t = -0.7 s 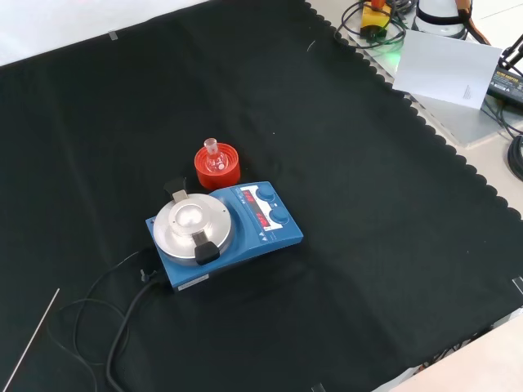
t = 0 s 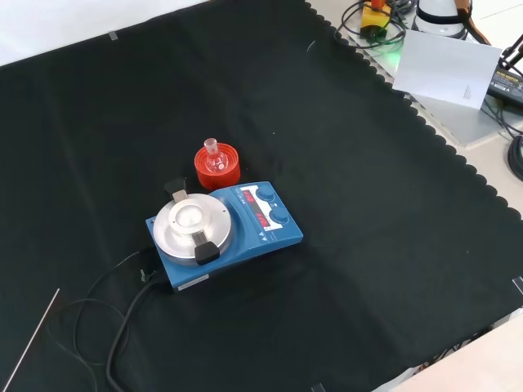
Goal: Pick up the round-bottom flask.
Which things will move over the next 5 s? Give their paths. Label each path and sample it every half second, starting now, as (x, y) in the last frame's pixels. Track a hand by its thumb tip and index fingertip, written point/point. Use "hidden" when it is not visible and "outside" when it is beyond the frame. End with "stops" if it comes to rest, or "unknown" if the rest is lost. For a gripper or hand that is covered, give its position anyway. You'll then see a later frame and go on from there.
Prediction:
white five-fingered robot hand: outside outside outside outside outside (234, 52)/(195, 50) (230, 66)/(192, 65) (229, 77)/(190, 76) (229, 94)/(190, 95) (229, 110)/(190, 114) (228, 119)/(190, 122)

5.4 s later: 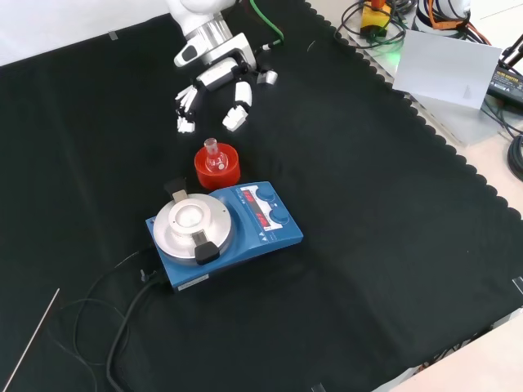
clear glass round-bottom flask: (215, 157) (215, 157) (215, 157) (215, 157) (215, 157) (215, 157) (215, 157) (216, 157) (216, 156) (214, 151) (214, 143)
white five-fingered robot hand: (228, 126)/(190, 128) (230, 132)/(190, 134) (230, 139)/(191, 140) (230, 144)/(193, 144) (230, 147)/(194, 147) (229, 148)/(196, 148) (228, 149)/(199, 148) (226, 149)/(203, 149) (225, 149)/(206, 148) (224, 145)/(205, 143) (224, 137)/(205, 135)

